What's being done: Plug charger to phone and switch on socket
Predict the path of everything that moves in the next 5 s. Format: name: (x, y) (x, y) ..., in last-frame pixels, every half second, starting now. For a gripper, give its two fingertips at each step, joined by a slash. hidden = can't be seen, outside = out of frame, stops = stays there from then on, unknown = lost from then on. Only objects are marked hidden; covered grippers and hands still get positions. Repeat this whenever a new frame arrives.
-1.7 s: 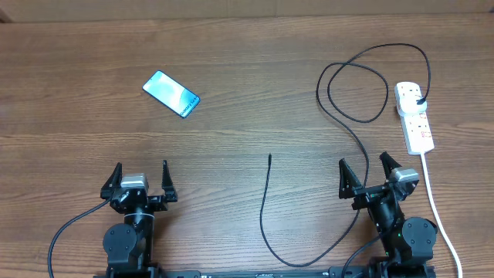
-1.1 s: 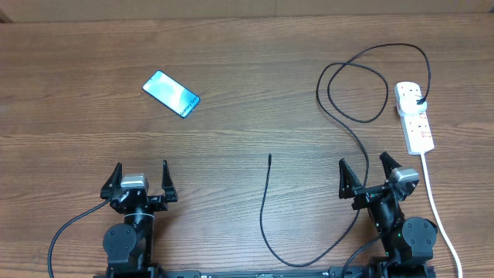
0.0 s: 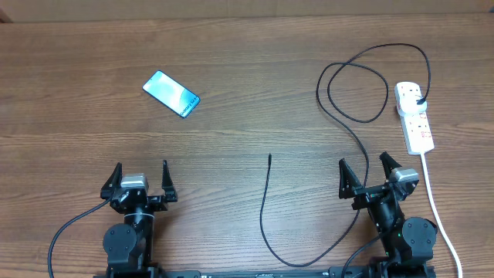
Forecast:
robot's left gripper: (122, 165)/(164, 163) (122, 165)/(164, 163) (122, 165)/(164, 163) (122, 165)/(164, 163) (122, 165)/(164, 162) (125, 167)/(166, 164) (121, 155)/(163, 151) (120, 138)/(162, 134) (121, 131)/(163, 127) (126, 137)/(166, 133) (129, 141)/(168, 137)

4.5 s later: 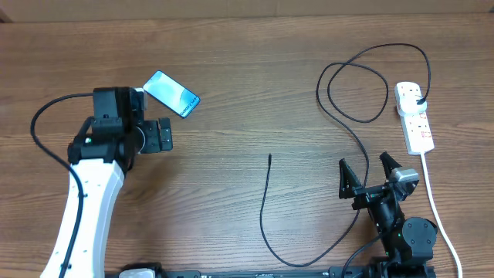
robot's left gripper: (126, 137)/(166, 133) (129, 141)/(168, 137) (131, 144)/(170, 141) (132, 145)/(170, 140) (137, 146)/(174, 141) (137, 143)/(174, 139) (137, 138)/(174, 134) (138, 131)/(174, 125) (148, 127)/(183, 120) (150, 125)/(184, 113) (146, 127)/(178, 110)

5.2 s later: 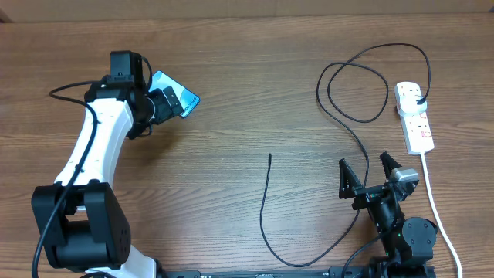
robot's left gripper: (146, 126)/(177, 108) (147, 110)/(179, 91) (151, 104)/(182, 83) (153, 105)/(182, 83) (152, 106)/(180, 83) (162, 113)/(190, 91) (169, 117)/(195, 96) (169, 113)/(191, 88) (164, 115)/(185, 88) (165, 114)/(185, 87) (158, 104)/(176, 75)

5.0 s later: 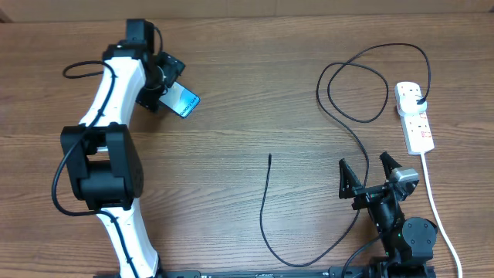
robot's left gripper: (158, 104)/(176, 75) (154, 107)/(171, 78) (157, 106)/(176, 79) (162, 104)/(182, 79) (160, 105)/(181, 80) (161, 110)/(181, 85) (161, 110)/(181, 86) (162, 110)/(181, 85) (162, 108)/(181, 82) (161, 110)/(180, 85) (161, 115)/(180, 90)

